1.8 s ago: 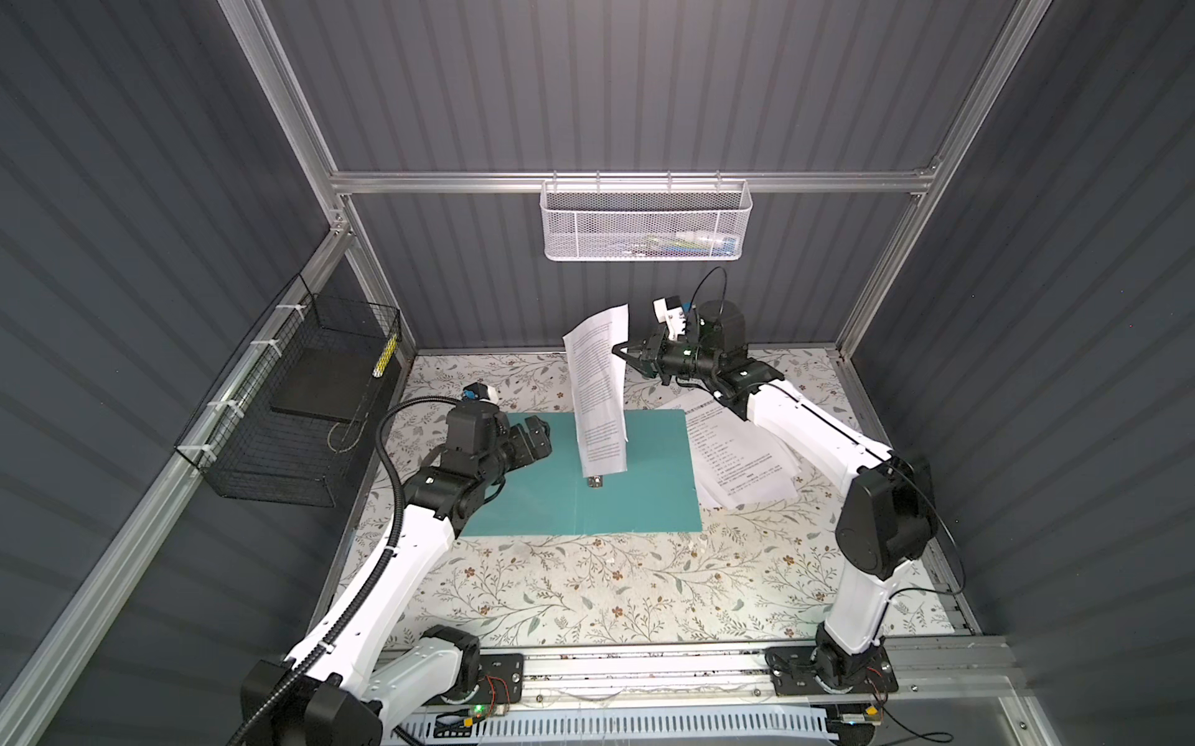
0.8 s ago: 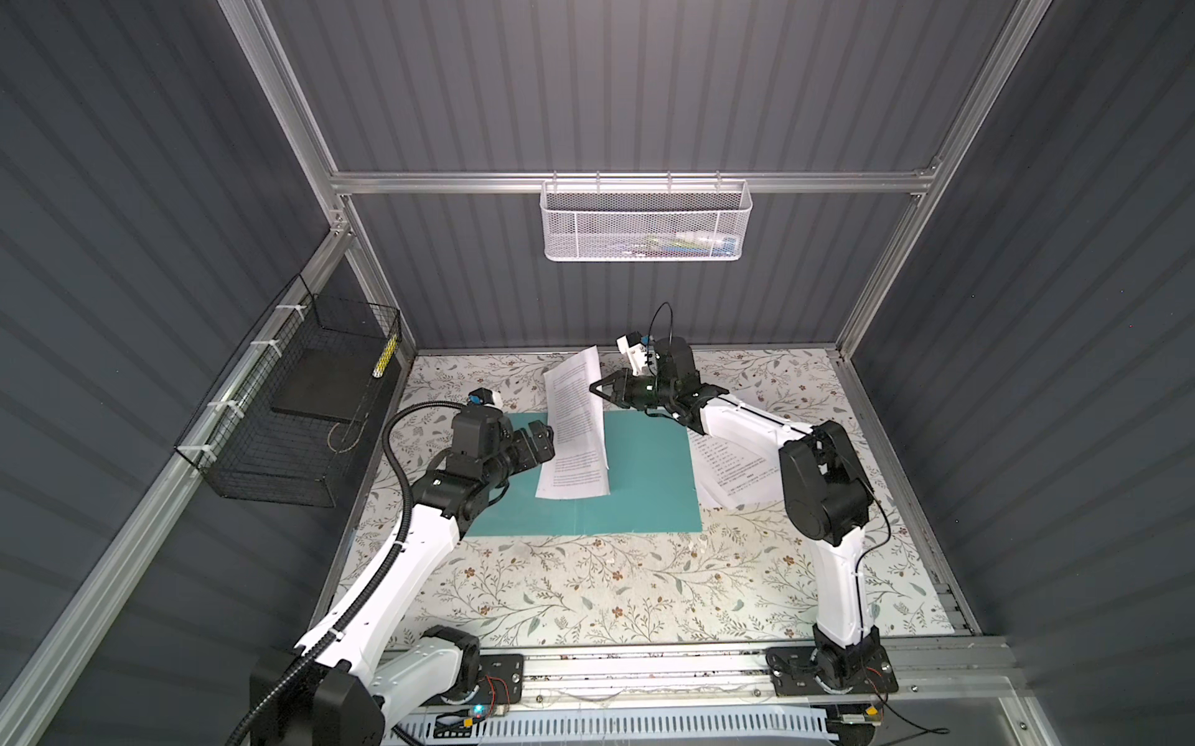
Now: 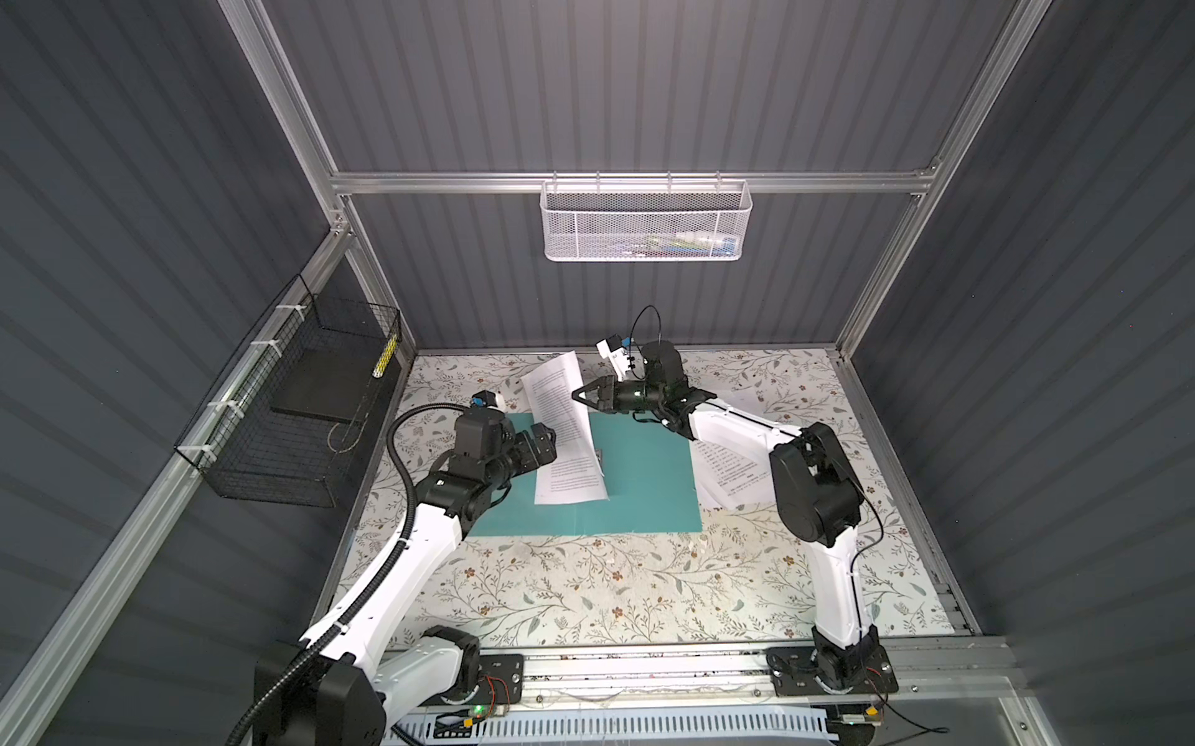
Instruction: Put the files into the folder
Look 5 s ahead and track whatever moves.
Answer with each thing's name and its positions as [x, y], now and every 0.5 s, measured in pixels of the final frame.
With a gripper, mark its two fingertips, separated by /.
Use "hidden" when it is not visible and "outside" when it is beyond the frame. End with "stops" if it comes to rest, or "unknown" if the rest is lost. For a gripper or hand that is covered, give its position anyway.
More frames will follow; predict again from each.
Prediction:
paper sheet with dense text: [562, 429] [553, 442] [553, 453] [543, 459] [534, 464] [526, 467] stops
right gripper: [571, 394]/[571, 397] [564, 403]/[564, 407] [568, 414]/[568, 418] [566, 421]/[566, 425] [562, 428]/[562, 432] [556, 433]/[556, 437] [548, 433]/[548, 437] [549, 434]/[549, 438] [552, 436]/[552, 440] stops

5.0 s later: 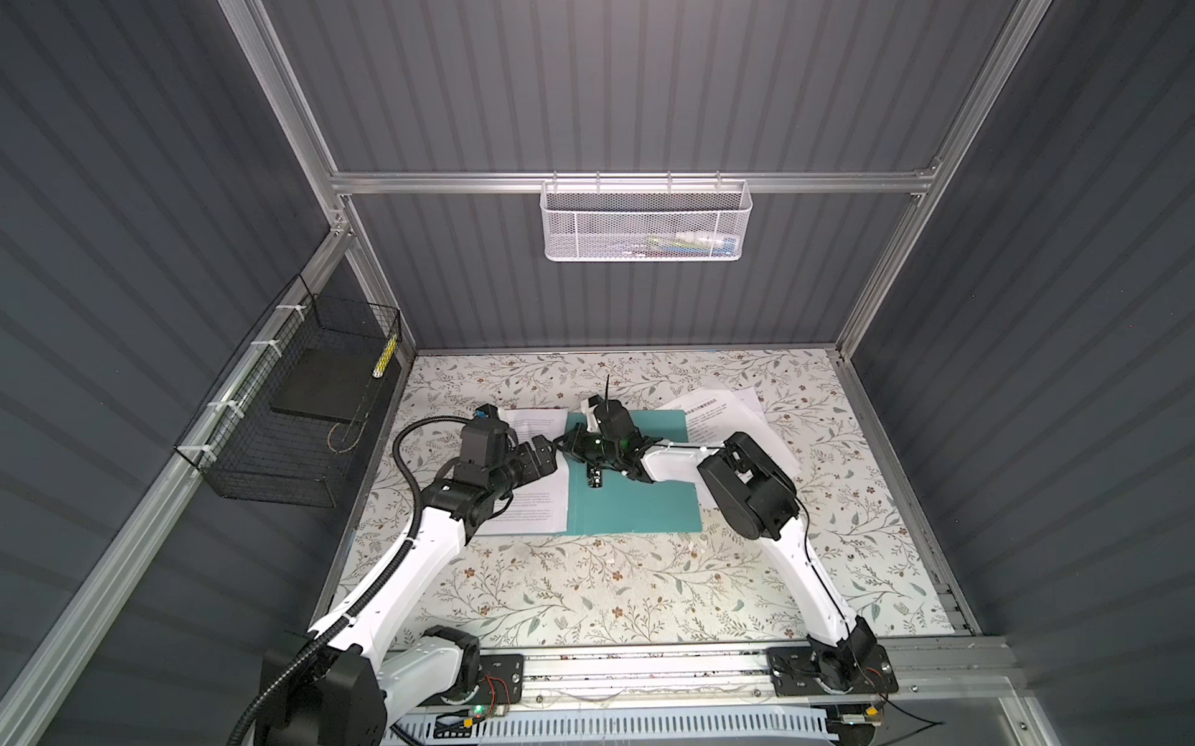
left gripper: [555, 442]/[556, 468] [555, 442]/[556, 468] [562, 444]/[564, 468] [574, 451]/[573, 473] [562, 481]/[558, 502] [549, 505]/[547, 524] [549, 504]/[549, 522] [549, 505]/[547, 524] [546, 511]/[545, 529] stops
right gripper: [553, 438]/[555, 446] [560, 420]/[566, 431] [642, 397]/[659, 418] [628, 429]/[647, 444] [609, 468]/[620, 477] [588, 476]/[597, 485] stops

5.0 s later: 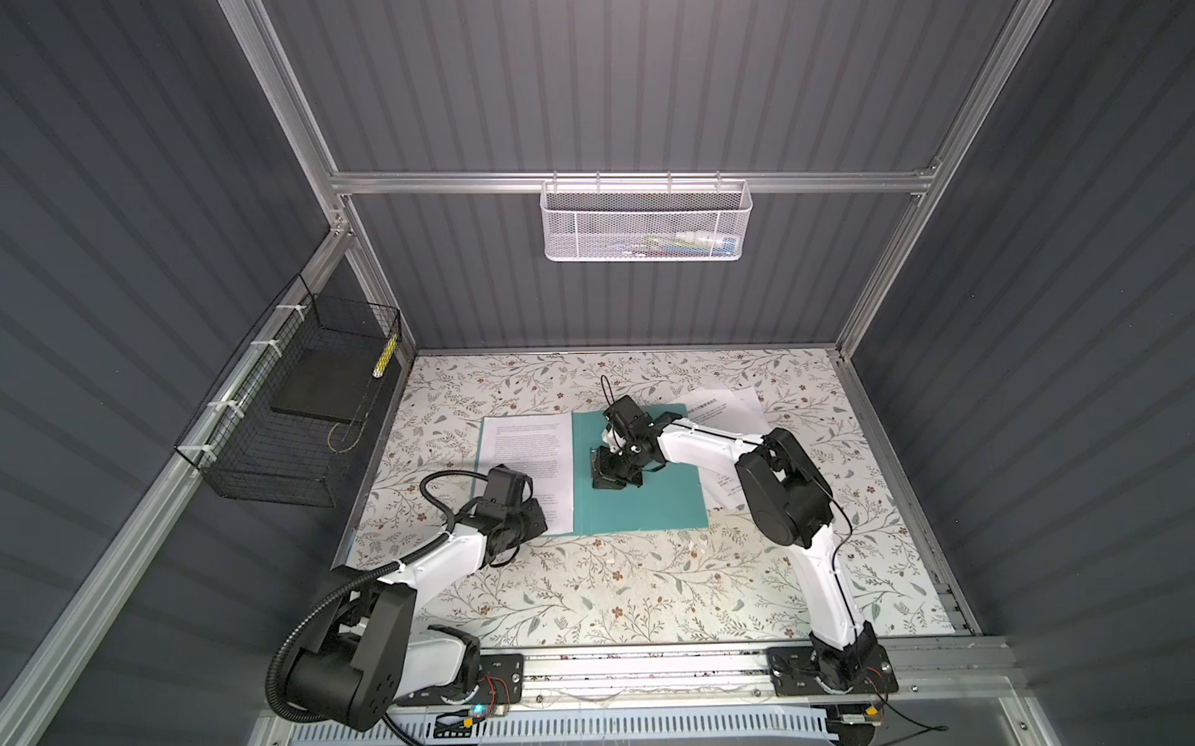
left gripper: [543, 513]/[545, 532] [545, 513]/[547, 530] [545, 513]/[547, 530] [544, 513]/[546, 530] [543, 513]/[545, 530] [540, 513]/[542, 530] [551, 451]/[554, 474] [567, 433]/[566, 455] [569, 437]/[568, 459] stops
right gripper: [594, 481]/[599, 489] [596, 476]/[603, 483] [592, 467]/[603, 480] [594, 464]/[604, 476] [594, 464]/[603, 474] [628, 412]/[642, 422] [746, 408]/[766, 425] [772, 424]/[796, 440] [764, 427]/[787, 439] [758, 429]/[780, 438] [757, 431]/[776, 439]

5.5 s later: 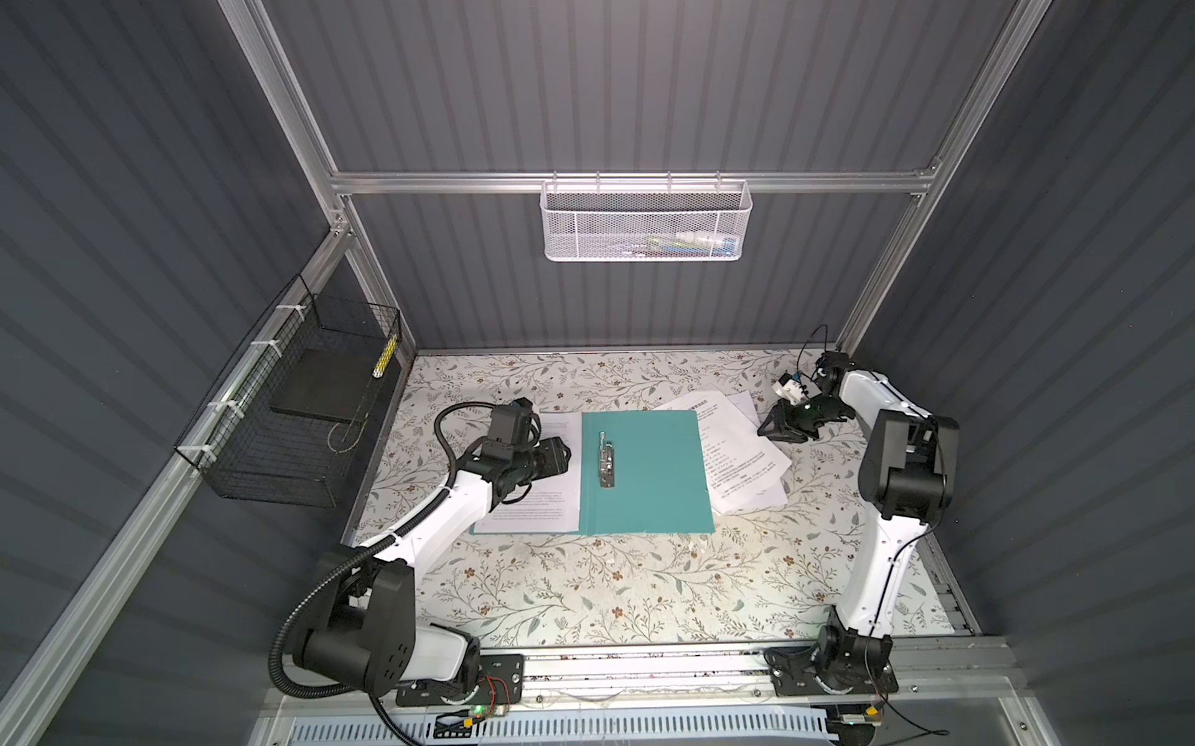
paper sheet with bold heading: [721, 448] [721, 448] [721, 445] [723, 444] [724, 447] [725, 441] [721, 429] [706, 419] [692, 409] [655, 408] [620, 410]
right gripper: [756, 433]/[773, 440] [754, 436]/[771, 442] [752, 442]/[763, 445] [751, 442]/[759, 444] [755, 441]/[761, 443] [762, 431]/[768, 433] [759, 415]/[764, 417] [734, 399]/[738, 402] [710, 383]/[712, 386] [661, 377]/[663, 380] [646, 405]/[648, 408]

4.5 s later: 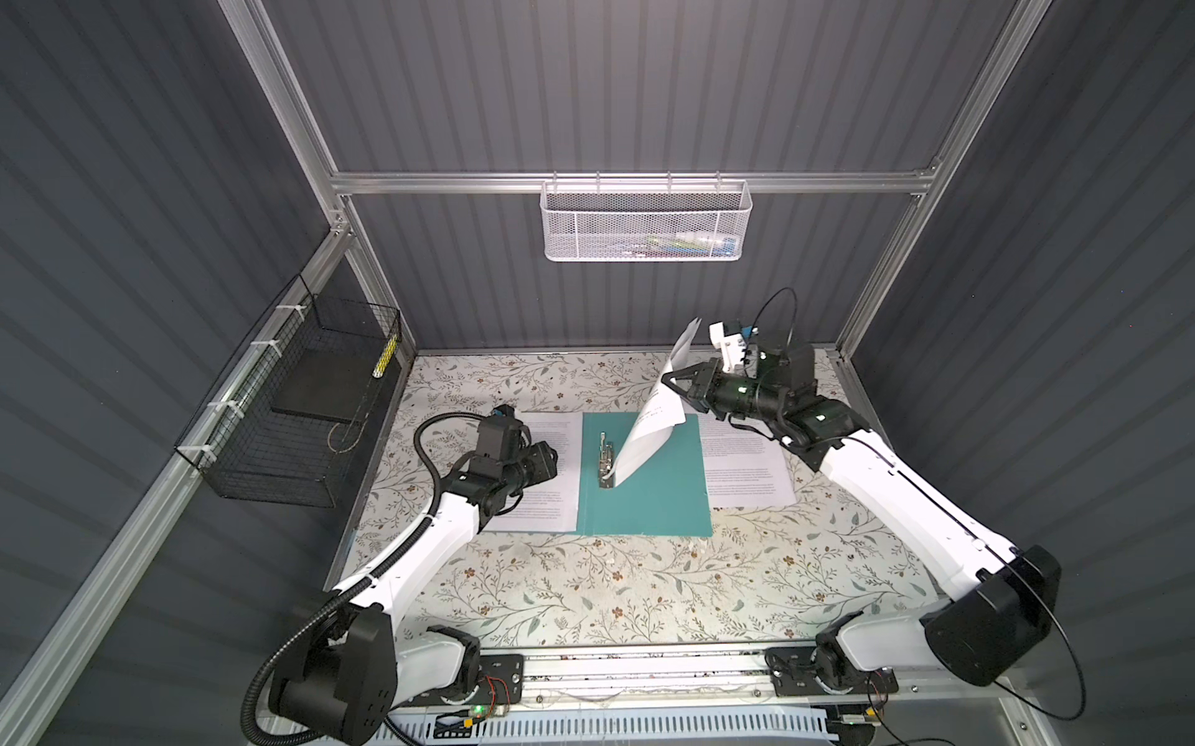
paper sheet with bold heading: [655, 408] [620, 410] [654, 470] [654, 472] [646, 472] stops
right gripper: [661, 377]/[663, 380] [646, 405]/[648, 408] [695, 481]/[696, 485] [695, 490]/[696, 494] [685, 489]/[687, 492] stops

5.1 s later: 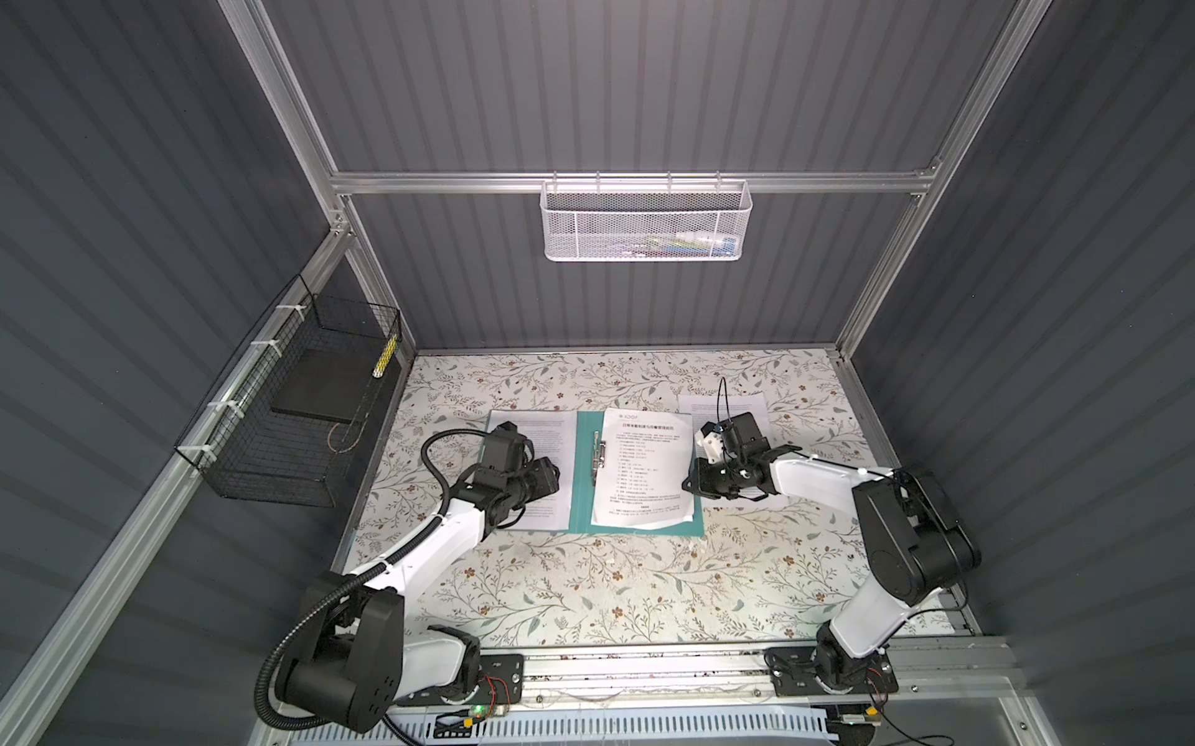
paper sheet with dense text: [734, 451] [734, 451] [734, 451] [734, 451] [734, 451] [734, 451] [734, 451] [734, 451] [732, 450] [746, 426] [763, 397]
left gripper: [558, 468]/[558, 489] [558, 468]/[558, 490] [560, 468]/[558, 490] [562, 468]/[560, 490] [639, 418]/[635, 442] [654, 435]/[647, 458] [653, 439]/[644, 463] [652, 447]/[641, 470] [648, 453]/[639, 475] [621, 446]/[615, 469] [588, 437]/[586, 461]
right gripper: [682, 485]/[683, 489] [685, 488]/[687, 492] [678, 481]/[685, 490] [696, 464]/[706, 481] [801, 449]/[822, 468] [804, 441]/[827, 465] [790, 443]/[812, 465] [765, 435]/[782, 454] [755, 436]/[774, 446] [759, 422]/[766, 427] [763, 402]/[766, 408]

